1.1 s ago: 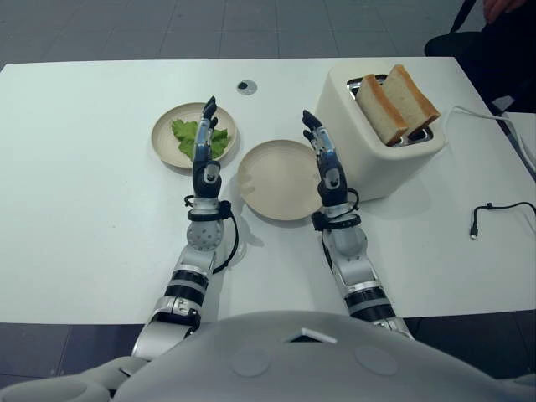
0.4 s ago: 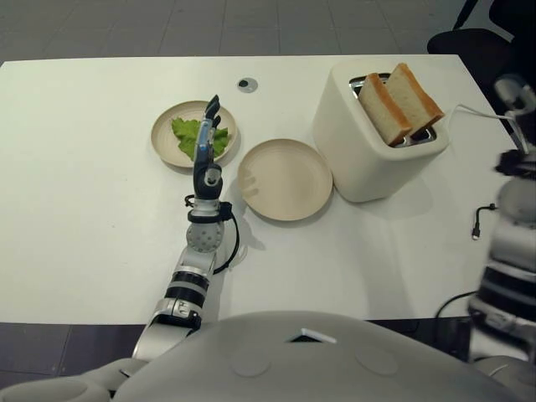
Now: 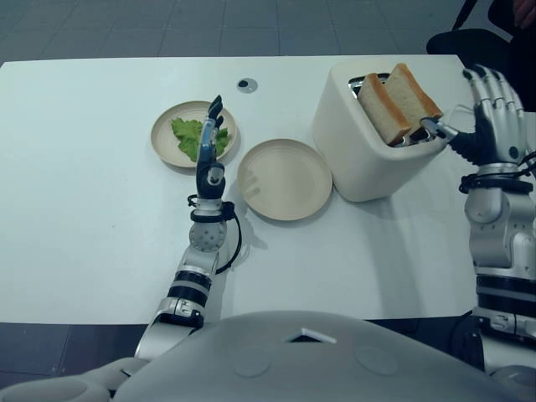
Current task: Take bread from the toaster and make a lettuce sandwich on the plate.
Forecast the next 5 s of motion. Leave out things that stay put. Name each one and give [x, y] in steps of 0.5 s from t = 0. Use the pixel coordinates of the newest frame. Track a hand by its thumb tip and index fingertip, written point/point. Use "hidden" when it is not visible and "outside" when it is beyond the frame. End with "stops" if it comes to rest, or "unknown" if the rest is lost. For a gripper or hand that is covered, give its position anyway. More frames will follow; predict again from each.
bread slice: [410, 105] [410, 100] [384, 97] [291, 161] [266, 182] [256, 193] [249, 201] [251, 195] stops
green lettuce leaf: [199, 139] [199, 139] [198, 137] [198, 138] [197, 137] [195, 136] [198, 137] [223, 142] [248, 148] [263, 153] [257, 168]
beige plate: [285, 179] [283, 179] [283, 179] [282, 179] [272, 185] [258, 193] [249, 198] [252, 194] [256, 189] [257, 188] [255, 192]
left robot hand: [216, 168]/[219, 96] [219, 168]/[222, 97] [218, 168]/[219, 97] [209, 166]/[206, 96] [200, 160]/[198, 100] [191, 152]/[190, 105] [189, 148]/[191, 111] [217, 159]/[223, 119] [245, 169]/[256, 128] [258, 177]/[274, 134] [253, 188]/[268, 141]
right robot hand: [422, 121]/[465, 71] [415, 112]/[439, 95] [400, 94]/[423, 71] [303, 144]/[318, 130] [274, 161]/[288, 131] [262, 169]/[276, 118] [260, 173]/[276, 104] [300, 161]/[325, 82] [340, 149]/[374, 60] [358, 144]/[395, 50] [362, 141]/[400, 55]

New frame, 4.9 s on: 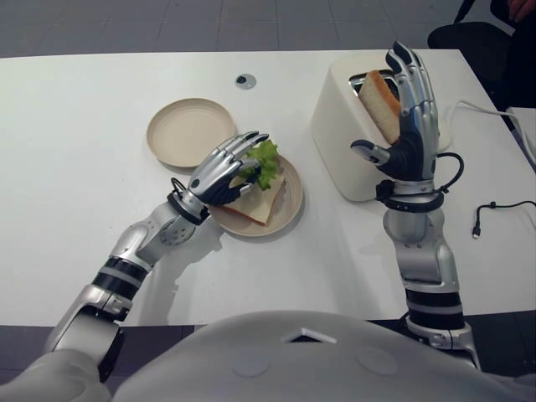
bread slice: [250, 192] [250, 192] [250, 191] [250, 192] [249, 194] [249, 196] [249, 200] [247, 202] [252, 190] [262, 168] [271, 146]
bread slice: [386, 111] [386, 111] [388, 108] [357, 124] [305, 152] [253, 181] [252, 187] [251, 190] [254, 176] [261, 153] [268, 130]
green lettuce leaf: [258, 165] [255, 181] [258, 185] [259, 189] [259, 194] [259, 199] [256, 203] [255, 205] [261, 191] [270, 167] [280, 142]
beige plate: [255, 192] [255, 192] [255, 192] [254, 193] [254, 195] [253, 198] [252, 202] [251, 203] [255, 189] [262, 167] [270, 144]
left robot hand: [254, 183]/[269, 136] [250, 208]/[263, 163] [253, 215]/[262, 159] [255, 225]/[264, 165] [255, 238]/[267, 177] [255, 251]/[271, 188] [252, 240]/[270, 167] [219, 272]/[233, 236] [202, 263]/[212, 246] [208, 210]/[218, 177] [215, 156]/[224, 109]
right robot hand: [352, 146]/[388, 54] [402, 122]/[448, 56] [394, 124]/[421, 88] [362, 135]/[379, 113] [316, 152]/[329, 133] [269, 169]/[278, 153] [287, 166]/[281, 124] [273, 249]/[264, 226] [274, 272]/[266, 256] [298, 217]/[289, 179] [323, 161]/[312, 102]

